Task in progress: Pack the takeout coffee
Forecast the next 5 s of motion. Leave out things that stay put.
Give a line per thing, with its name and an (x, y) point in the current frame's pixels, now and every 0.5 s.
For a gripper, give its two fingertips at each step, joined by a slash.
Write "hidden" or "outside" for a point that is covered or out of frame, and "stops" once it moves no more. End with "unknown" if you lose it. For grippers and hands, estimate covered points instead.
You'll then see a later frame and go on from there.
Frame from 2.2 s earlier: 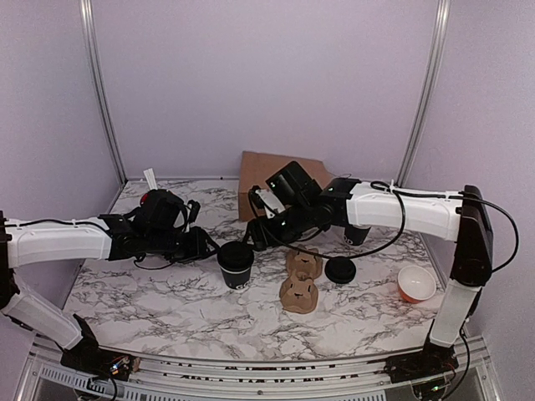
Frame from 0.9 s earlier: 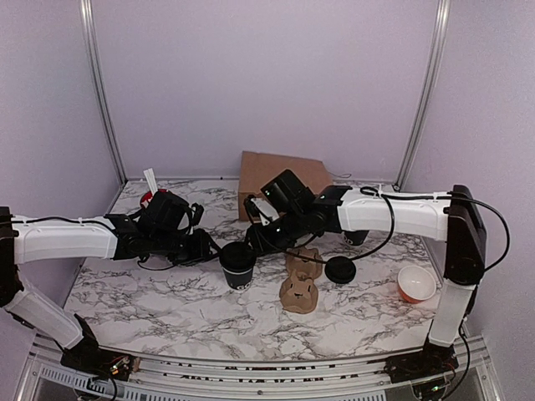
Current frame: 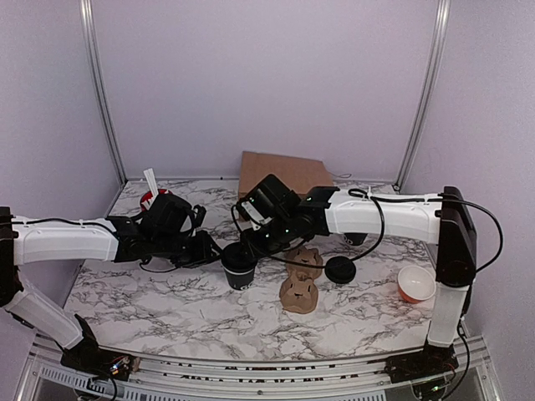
robot's right gripper: (240, 255)/(252, 251) (240, 255)/(252, 251) (240, 254)/(253, 250) (245, 247)/(259, 244) (258, 258)/(270, 258) (254, 254)/(262, 255) (253, 254)/(261, 255) (255, 250)/(264, 251) (253, 251)/(263, 251) stops

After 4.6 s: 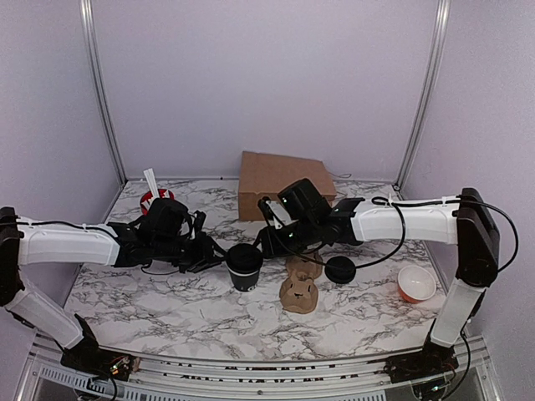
robot's left gripper: (221, 261)/(228, 257) (225, 259)/(229, 256) (226, 257)/(230, 255) (225, 258)/(231, 255) (226, 259)/(231, 256) (226, 259)/(231, 256) (227, 258)/(232, 255) (228, 259)/(232, 257) (230, 255)/(233, 254) stops
robot's right gripper: (252, 252)/(262, 251) (250, 252)/(261, 251) (249, 251)/(260, 250) (249, 250)/(261, 248) (248, 251)/(263, 249) (261, 250)/(275, 251) (267, 256)/(275, 259) (265, 257)/(271, 259) (263, 256)/(269, 258) (261, 254)/(268, 255) (261, 253)/(270, 253)

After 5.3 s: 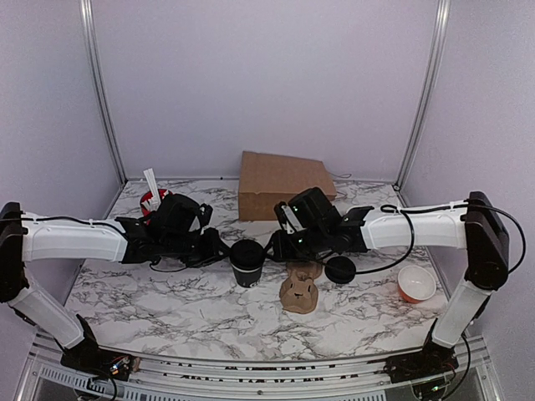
robot's left gripper: (229, 254)/(231, 253) (231, 255)/(232, 255) (228, 254)/(232, 253) (225, 255)/(232, 253) (225, 254)/(231, 252) (226, 255)/(230, 254) (227, 253)/(231, 252) (229, 250)/(233, 249) (230, 252)/(235, 251) (228, 252)/(237, 251) (220, 246)/(231, 244)
robot's right gripper: (263, 254)/(273, 254) (265, 255)/(275, 255) (264, 255)/(275, 255) (264, 255)/(274, 255) (264, 256)/(274, 256) (262, 256)/(272, 256) (261, 256)/(272, 256) (262, 256)/(274, 256) (265, 257)/(279, 256) (265, 253)/(282, 251) (256, 243)/(275, 231)

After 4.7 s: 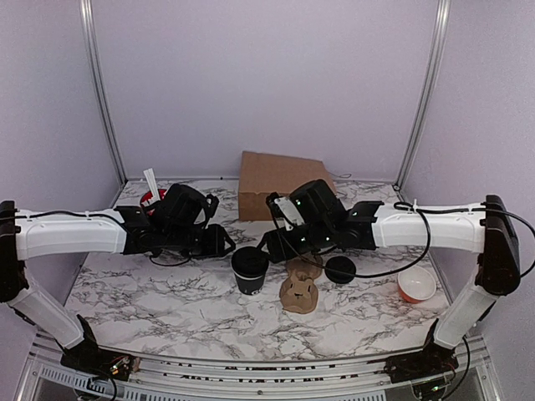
black lidded coffee cup: (250, 270) (250, 270) (251, 269) (253, 268) (258, 264) stops
robot's left gripper: (224, 248)/(234, 247) (221, 261)/(231, 259) (225, 269)/(234, 266) (226, 271)/(235, 269) (230, 265)/(239, 263) (226, 258)/(234, 256) (225, 255)/(233, 252) (231, 261)/(239, 258) (235, 257)/(243, 253) (236, 255)/(242, 253) (239, 254)/(245, 253)
robot's right gripper: (258, 251)/(278, 243) (263, 234)/(280, 224) (262, 244)/(279, 237) (261, 242)/(279, 236) (269, 246)/(286, 243) (261, 255)/(279, 253) (263, 240)/(281, 237) (265, 244)/(280, 240) (265, 246)/(279, 243) (264, 248)/(275, 245) (263, 247)/(274, 244)

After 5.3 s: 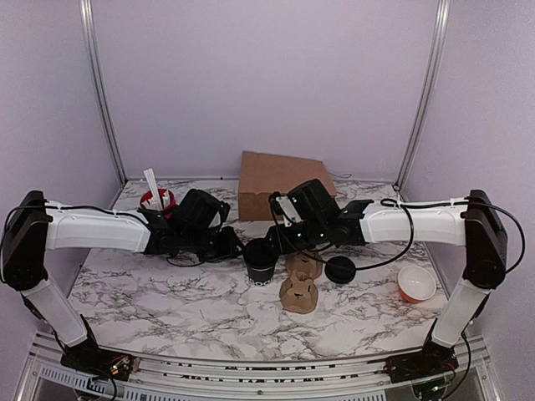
black lidded coffee cup: (260, 261) (261, 262) (262, 263) (265, 263) (274, 262) (272, 263) (270, 264) (262, 268) (255, 274) (247, 278) (246, 279)
brown cardboard cup carrier: (301, 280) (301, 280) (301, 280) (301, 280) (302, 279) (302, 279) (301, 279) (294, 279) (286, 278) (278, 279) (278, 280)
robot's left gripper: (239, 253)/(245, 252) (237, 254)/(243, 253) (235, 259)/(242, 258) (237, 257)/(244, 256) (239, 256)/(246, 255) (239, 256)/(246, 255) (240, 257)/(246, 256) (239, 254)/(246, 253) (236, 255)/(242, 254) (229, 254)/(236, 253) (226, 254)/(234, 253)
robot's right gripper: (263, 246)/(274, 244) (273, 237)/(288, 235) (279, 250)/(291, 250) (282, 244)/(295, 244) (285, 248)/(297, 248) (288, 248)/(299, 248) (286, 252)/(296, 252) (276, 256)/(285, 256) (268, 256)/(277, 256) (256, 257)/(268, 256) (258, 249)/(277, 248)

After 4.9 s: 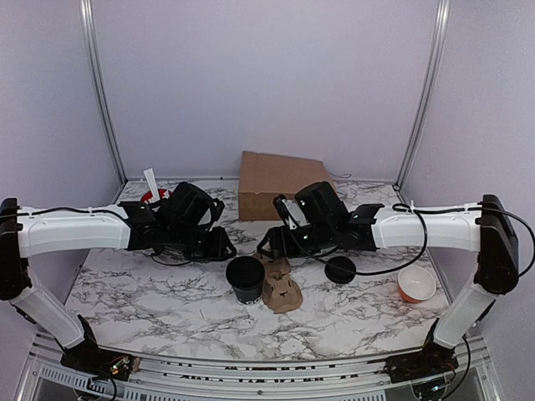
black lidded coffee cup: (246, 279) (246, 279) (245, 279) (237, 282) (225, 284) (223, 283) stops
robot's left gripper: (227, 253)/(234, 253) (220, 262)/(231, 260) (226, 266)/(237, 264) (222, 268)/(232, 265) (210, 263)/(221, 261) (198, 258)/(210, 255) (195, 262)/(206, 259) (197, 270)/(207, 269) (200, 269)/(210, 268) stops
robot's right gripper: (259, 249)/(277, 249) (254, 266)/(274, 264) (249, 271)/(263, 271) (238, 268)/(249, 267) (225, 264)/(239, 262) (223, 261)/(241, 257) (228, 261)/(241, 258) (231, 259)/(245, 255) (237, 267)/(249, 264) stops

